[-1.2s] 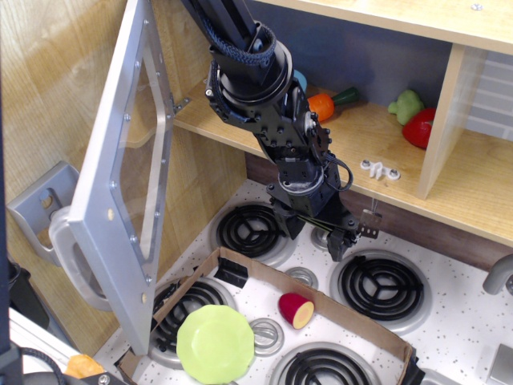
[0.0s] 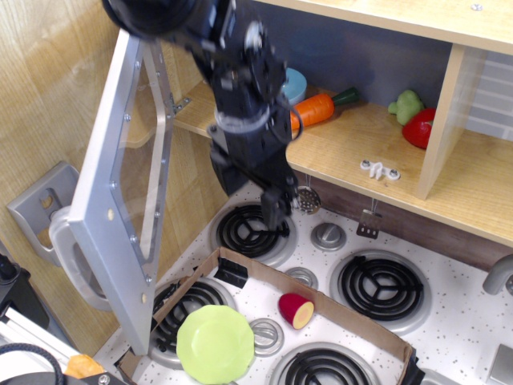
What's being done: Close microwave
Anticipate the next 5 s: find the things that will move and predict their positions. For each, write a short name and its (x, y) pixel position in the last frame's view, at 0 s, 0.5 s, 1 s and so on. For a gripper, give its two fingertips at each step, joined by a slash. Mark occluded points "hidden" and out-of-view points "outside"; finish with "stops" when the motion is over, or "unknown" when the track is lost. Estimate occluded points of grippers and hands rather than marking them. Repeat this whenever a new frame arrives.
grey microwave door: (131, 161) (121, 162) (111, 162) (111, 162) (120, 162) (134, 161) (168, 156) (198, 149) (223, 140) (259, 123) (275, 112)
black robot gripper: (230, 192)/(274, 226) (179, 132)/(219, 171) (128, 71)/(164, 115) (86, 38)/(118, 85) (57, 30)/(86, 78) (47, 46)/(75, 92) (70, 100)/(105, 141) (107, 94)/(143, 135) (156, 84)/(193, 126) (207, 94)/(244, 135) (230, 94)/(266, 134)

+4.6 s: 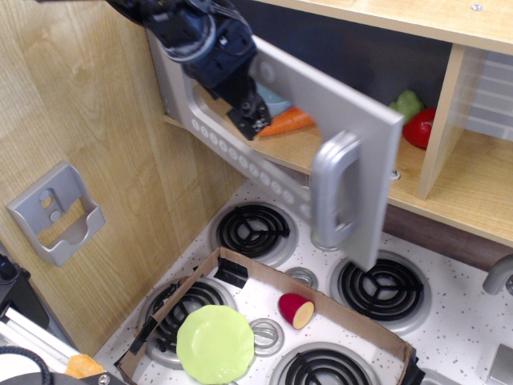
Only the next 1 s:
grey microwave door: (266, 119) (277, 110) (287, 101)
black robot gripper: (216, 96)/(254, 136) (233, 94)/(269, 133) (250, 91)/(285, 130)

